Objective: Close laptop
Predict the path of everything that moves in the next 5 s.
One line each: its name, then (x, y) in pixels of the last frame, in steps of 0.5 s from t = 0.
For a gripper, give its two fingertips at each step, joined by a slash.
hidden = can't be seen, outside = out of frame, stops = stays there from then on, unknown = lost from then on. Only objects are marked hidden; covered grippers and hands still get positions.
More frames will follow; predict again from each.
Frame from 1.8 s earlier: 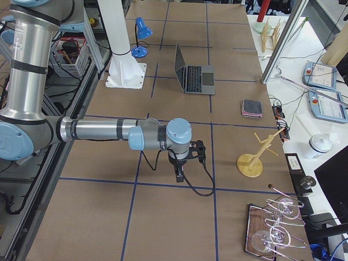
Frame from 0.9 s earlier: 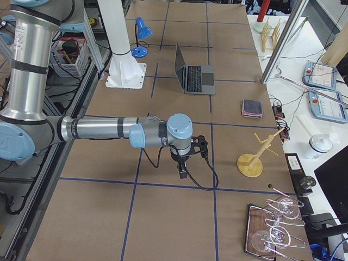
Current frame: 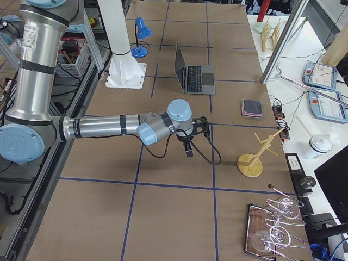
robot's left gripper: (200, 2)/(196, 6) (198, 11)/(194, 14) (193, 23)/(191, 25) (188, 29)/(187, 29) (183, 37)/(182, 37) (174, 47)/(172, 47) (170, 52)/(169, 52) (169, 54)/(169, 54) (170, 55)/(170, 55) (171, 55)/(171, 55) (174, 54)/(174, 54)
robot's right gripper: (186, 139)/(190, 155) (184, 122)/(186, 137) (178, 108)/(180, 123) (174, 94)/(174, 108) (169, 82)/(168, 96) (161, 81)/(161, 92) (159, 79)/(159, 84) (162, 74)/(162, 74) (165, 74)/(165, 74) (171, 72)/(171, 72) (174, 71)/(174, 71)

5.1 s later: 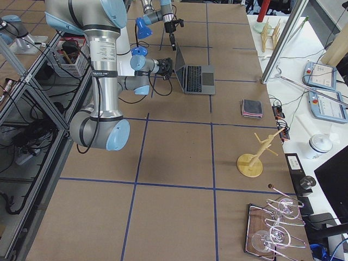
grey laptop: (194, 74) (196, 74) (197, 75) (198, 75) (199, 76) (199, 75) (199, 75) (199, 75) (199, 76) (199, 78) (200, 79)
robot's left gripper: (174, 53)/(174, 53) (178, 52)/(178, 52) (182, 51)/(182, 51) (184, 51)/(184, 51) (187, 53)/(187, 53) (190, 53)/(190, 53) (194, 55)/(194, 55) (198, 60)/(198, 60) (203, 65)/(203, 65) (204, 68)/(204, 68) (201, 63)/(202, 65)
robot's right gripper: (174, 72)/(174, 72) (176, 72)/(176, 72) (179, 72)/(179, 72) (184, 69)/(184, 69) (187, 71)/(187, 71) (191, 73)/(191, 73) (195, 75)/(195, 75) (198, 77)/(198, 77) (201, 83)/(201, 83) (201, 85)/(201, 85) (200, 83)/(199, 88)

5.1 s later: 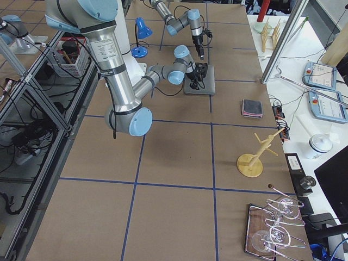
robot's left gripper: (199, 60)/(201, 63) (195, 38)/(195, 44) (196, 17)/(194, 22) (194, 1)/(190, 6) outside/(183, 2) (183, 0)/(181, 4) stops
robot's right gripper: (200, 82)/(198, 89) (196, 81)/(196, 91) (194, 103)/(197, 115) (183, 135)/(188, 150) (172, 161)/(176, 180) (172, 163)/(174, 182) stops

